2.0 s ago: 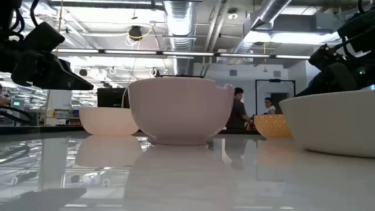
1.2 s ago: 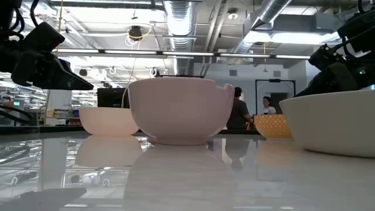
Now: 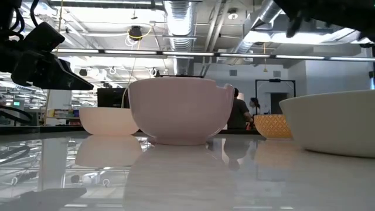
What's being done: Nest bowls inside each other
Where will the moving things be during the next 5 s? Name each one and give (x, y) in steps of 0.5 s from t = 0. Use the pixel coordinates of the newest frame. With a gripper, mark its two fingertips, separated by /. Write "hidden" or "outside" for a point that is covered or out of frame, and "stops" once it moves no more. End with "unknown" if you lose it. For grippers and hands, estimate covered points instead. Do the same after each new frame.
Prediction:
large pink notched bowl: (180, 110) (180, 110) (180, 109) (176, 107) (161, 100) (162, 107) stops
pale peach bowl: (110, 121) (110, 121) (110, 121) (109, 121) (112, 116) (130, 95) (152, 52) (155, 52) (158, 77) (160, 82) (162, 82)
right gripper: (289, 36)/(291, 35) (212, 41)/(214, 40) (123, 71)/(130, 73) (116, 111)/(120, 108) (119, 115)/(119, 110) (136, 96)/(136, 92) (150, 45)/(152, 42) (154, 42)/(157, 38) (159, 70)/(161, 65) (161, 65)/(161, 57) (162, 52)/(159, 40)

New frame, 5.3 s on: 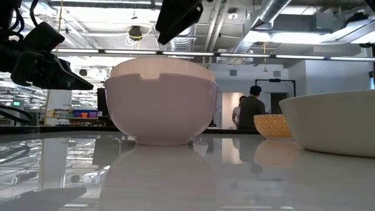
pale peach bowl: (162, 82) (162, 82) (162, 83) (162, 90) stops
shallow white bowl: (337, 123) (337, 123) (337, 123) (337, 123) (337, 123) (337, 123) (337, 123) (337, 123) (337, 123) (331, 122) (321, 91)
right gripper: (162, 43)/(158, 29) (154, 42)/(159, 42) (163, 55)/(169, 55) (165, 57)/(170, 56) outside outside (328, 86)/(339, 73) (296, 98)/(314, 95) (276, 114)/(301, 107) (286, 121)/(303, 112) (288, 85)/(297, 78)

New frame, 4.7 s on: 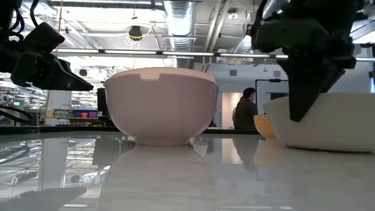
shallow white bowl: (328, 121) (316, 70) (221, 36) (169, 15) (149, 24) (156, 39) (166, 54) (169, 60) (165, 61) stops
right gripper: (296, 121)/(306, 113) (282, 62)/(291, 55) (203, 14)/(210, 9) outside outside (144, 25)/(151, 21) (155, 49)/(162, 45) (159, 57)/(165, 53) (158, 59)/(164, 55) (157, 59)/(162, 54) (157, 45)/(156, 36)

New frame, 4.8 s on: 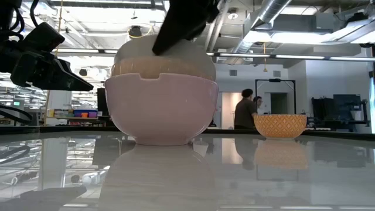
orange patterned bowl: (280, 126) (280, 126) (280, 126) (280, 126) (280, 126) (280, 126) (280, 126) (280, 126) (278, 123) (259, 90) (231, 55)
right gripper: (155, 54)/(160, 47) (159, 32)/(151, 19) (139, 43)/(144, 39) (147, 40)/(155, 40) (204, 38)/(209, 32) (255, 72)/(262, 65) (268, 108)/(271, 106) (268, 130)/(271, 125) (267, 130)/(269, 125) (247, 93)/(251, 89) (217, 54)/(222, 50)

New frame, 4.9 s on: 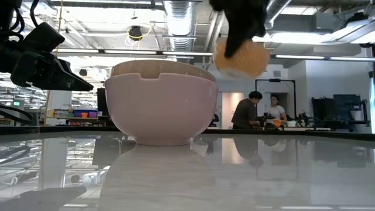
orange patterned bowl: (241, 58) (190, 41) (167, 44) (164, 61) hidden hidden hidden hidden hidden hidden hidden
right gripper: (227, 57)/(232, 53) (175, 39)/(181, 36) (151, 46)/(157, 43) (150, 70)/(155, 66) (157, 85)/(162, 81) (157, 88)/(162, 84) (157, 86)/(163, 82) (155, 70)/(156, 63) (152, 47)/(145, 37) outside outside

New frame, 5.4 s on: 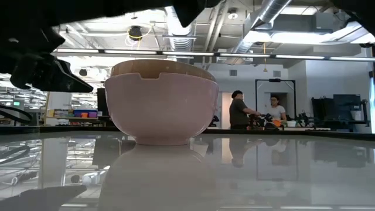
translucent teal bowl: hidden hidden hidden (7, 112) (64, 34) (135, 25) (167, 60) (165, 66) hidden hidden hidden
right gripper: outside outside outside outside outside outside (175, 52)/(173, 49) (172, 59)/(170, 56) (178, 77)/(175, 73) stops

